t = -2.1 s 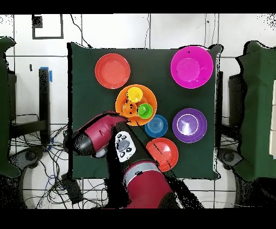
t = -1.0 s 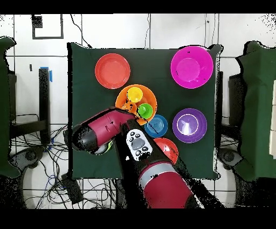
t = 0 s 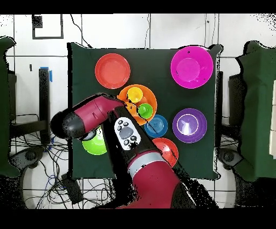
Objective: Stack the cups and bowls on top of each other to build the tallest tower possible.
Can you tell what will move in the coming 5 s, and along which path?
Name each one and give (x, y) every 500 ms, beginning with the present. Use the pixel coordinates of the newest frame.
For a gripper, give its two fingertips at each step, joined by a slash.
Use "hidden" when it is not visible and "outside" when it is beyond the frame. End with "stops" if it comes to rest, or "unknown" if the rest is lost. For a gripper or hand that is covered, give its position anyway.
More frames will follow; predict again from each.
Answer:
gripper: (89, 124)/(96, 120) (83, 114)/(91, 110) (83, 106)/(92, 103) (86, 102)/(94, 98) (88, 95)/(96, 91) (95, 86)/(103, 82) (102, 79)/(109, 74) (114, 76)/(122, 72) (123, 73)/(131, 69) (124, 71)/(132, 67) (127, 67)/(135, 62)

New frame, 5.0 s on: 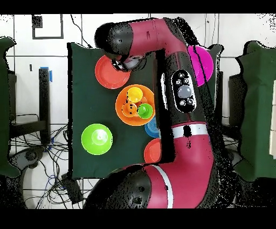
gripper: (127, 67)/(135, 62) (132, 61)/(141, 56) (138, 59)/(146, 53) (141, 60)/(149, 55) (146, 64)/(154, 59) (149, 66)/(158, 61) (150, 72)/(158, 66) (149, 80)/(156, 74) (149, 82)/(157, 77) stops

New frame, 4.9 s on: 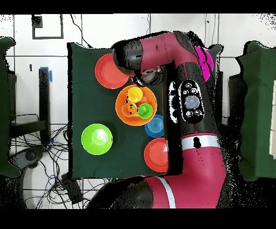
gripper: (149, 84)/(157, 78) (149, 84)/(157, 78) (149, 82)/(156, 76) (147, 74)/(155, 68) (148, 66)/(156, 61) (149, 61)/(157, 55) (149, 60)/(158, 55) (148, 58)/(155, 52) (146, 56)/(153, 50) (147, 54)/(155, 48) (147, 47)/(154, 40)

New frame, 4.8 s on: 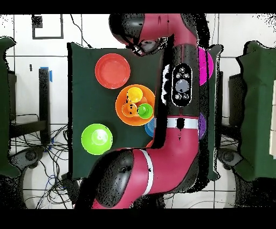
gripper: (147, 52)/(155, 46) (146, 44)/(153, 37) (146, 43)/(153, 36) (152, 45)/(159, 37) (155, 47)/(162, 40) (159, 52)/(166, 45) (167, 60)/(174, 54) (177, 57)/(184, 51) (181, 53)/(188, 46) (180, 55)/(188, 48) (178, 62)/(186, 56)

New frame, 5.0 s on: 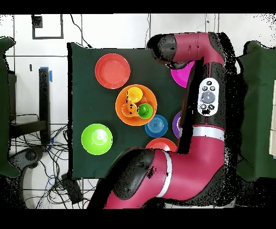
gripper: (178, 62)/(186, 56) (177, 66)/(184, 60) (178, 70)/(185, 64) (178, 71)/(185, 65) (177, 71)/(183, 65) (171, 73)/(177, 67) (168, 74)/(174, 68) (168, 72)/(175, 65) (171, 69)/(178, 62) (173, 69)/(180, 63) (174, 70)/(180, 64)

